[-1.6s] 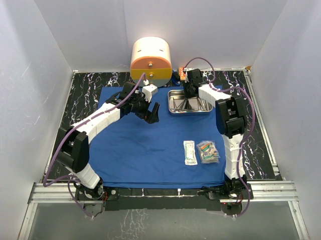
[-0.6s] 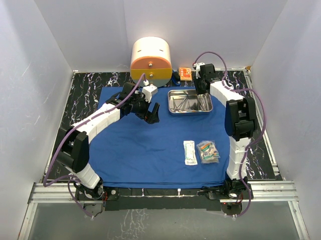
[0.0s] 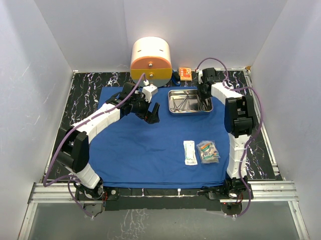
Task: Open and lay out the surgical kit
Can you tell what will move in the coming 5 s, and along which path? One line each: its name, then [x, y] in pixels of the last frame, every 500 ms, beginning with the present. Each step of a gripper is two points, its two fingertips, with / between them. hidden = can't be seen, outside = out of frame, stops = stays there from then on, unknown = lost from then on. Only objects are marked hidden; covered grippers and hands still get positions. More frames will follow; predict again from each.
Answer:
small steel tweezers: [205, 102] [205, 102] [205, 101] [203, 98] [200, 93] [187, 91] [176, 94] [170, 98] [170, 91] [175, 91] [176, 93]
robot's left gripper: [147, 112]/[159, 120] [148, 112]/[159, 121] [148, 113]/[159, 121] [148, 113]/[160, 121] [145, 112]/[158, 119] [160, 100]/[168, 107] [172, 103]/[174, 107] [176, 108]/[175, 111] [171, 98]/[176, 99] [173, 88]/[180, 89] [174, 92]/[181, 93]
robot's right gripper: [202, 98]/[205, 97] [202, 98]/[203, 97] [202, 94]/[203, 94] [199, 93]/[200, 93] [198, 87]/[199, 87] [184, 82]/[184, 82] [174, 87]/[174, 86] [169, 90]/[169, 90] [169, 79]/[170, 79] [174, 85]/[175, 85] [175, 83]/[176, 83]

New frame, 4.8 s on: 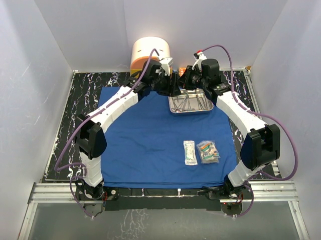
small steel tweezers: [177, 91] [175, 97] [172, 103] [172, 116] [177, 140] [176, 151] stops
robot's left gripper: [173, 92]/[181, 93] [177, 93]/[180, 94] [177, 97]/[178, 97] [171, 118]/[172, 118] [177, 142]/[178, 142] [176, 152]/[178, 152] [173, 155]/[175, 155] [173, 155]/[175, 155] [173, 155]/[176, 155] [173, 155]/[176, 155] [169, 154]/[176, 153]
robot's right gripper: [175, 83]/[176, 83] [175, 83]/[176, 83] [174, 84]/[178, 84] [187, 79]/[193, 81] [210, 85]/[217, 86] stops

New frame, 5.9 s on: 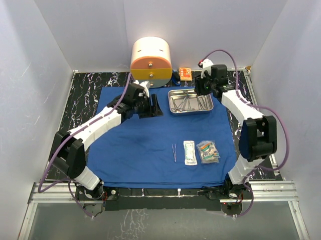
long steel tweezers: [200, 103] [200, 103] [200, 103] [200, 103] [199, 103] [196, 102] [193, 102] stops
robot's left gripper: [154, 116]/[163, 114] [149, 101]/[158, 101] [151, 104]/[160, 103] stops
robot's right gripper: [196, 90]/[201, 88] [196, 96]/[200, 95] [199, 97]/[202, 96] [198, 96]/[200, 96] [197, 95]/[199, 94] [195, 92]/[196, 91] [187, 93]/[188, 93] [185, 95]/[188, 93] [189, 100]/[192, 98] [190, 102]/[194, 99] [193, 102]/[195, 100]

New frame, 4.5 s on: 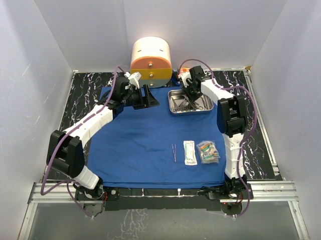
long steel tweezers: [192, 102] [193, 102] [192, 102] [192, 102] [191, 102] [191, 102] [191, 102] [192, 101] [194, 94] [187, 88] [181, 86]
robot's left gripper: [150, 105]/[159, 103] [149, 106]/[158, 103] [150, 106]/[159, 103] [149, 106]/[158, 103] [149, 106]/[158, 103] [149, 106]/[158, 104] [149, 106]/[158, 104] [149, 106]/[158, 104] [148, 106]/[158, 103] [143, 109]/[154, 103] [155, 94]/[167, 92]
robot's right gripper: [190, 102]/[194, 99] [193, 102]/[196, 100] [195, 101]/[198, 99] [189, 99]/[194, 96] [183, 96]/[188, 93] [182, 97]/[186, 95] [184, 96]/[186, 95] [187, 96]/[187, 95] [189, 87]/[190, 87] [183, 78]/[184, 77] [179, 74]/[180, 74]

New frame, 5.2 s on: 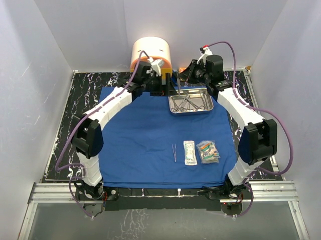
long steel tweezers: [179, 86] [177, 89] [176, 90] [175, 91] [172, 100] [167, 122] [167, 146] [168, 155] stops
robot's left gripper: [165, 93]/[176, 93] [171, 90]/[180, 90] [175, 90]/[180, 90] [177, 90]/[179, 90] [176, 97]/[177, 97] [170, 118]/[171, 118] [167, 154]/[169, 154] [170, 156]/[171, 156] [171, 152]/[172, 152] [170, 152]/[171, 152] [169, 153]/[170, 153]
robot's right gripper: [179, 75]/[180, 75] [178, 78]/[179, 78] [176, 78]/[177, 78] [176, 81]/[177, 81] [176, 80]/[180, 81] [191, 83]/[196, 83] [199, 86]/[205, 85] [199, 90]/[204, 89] stops

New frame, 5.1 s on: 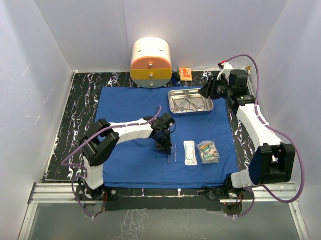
robot's left gripper: [169, 153]/[170, 153] [168, 154]/[171, 153] [168, 154]/[171, 153] [167, 154]/[172, 153] [158, 146]/[167, 144] [149, 109]/[163, 111] [140, 98]/[155, 108] [138, 97]/[153, 107] [140, 97]/[155, 107] [136, 95]/[152, 103] [130, 95]/[147, 101]
robot's right gripper: [199, 91]/[203, 90] [199, 91]/[204, 90] [199, 91]/[204, 90] [199, 91]/[204, 91] [200, 89]/[205, 88] [192, 96]/[196, 93] [188, 101]/[192, 98] [188, 100]/[191, 98] [189, 101]/[191, 99] [190, 98]/[192, 97] [191, 93]/[192, 93]

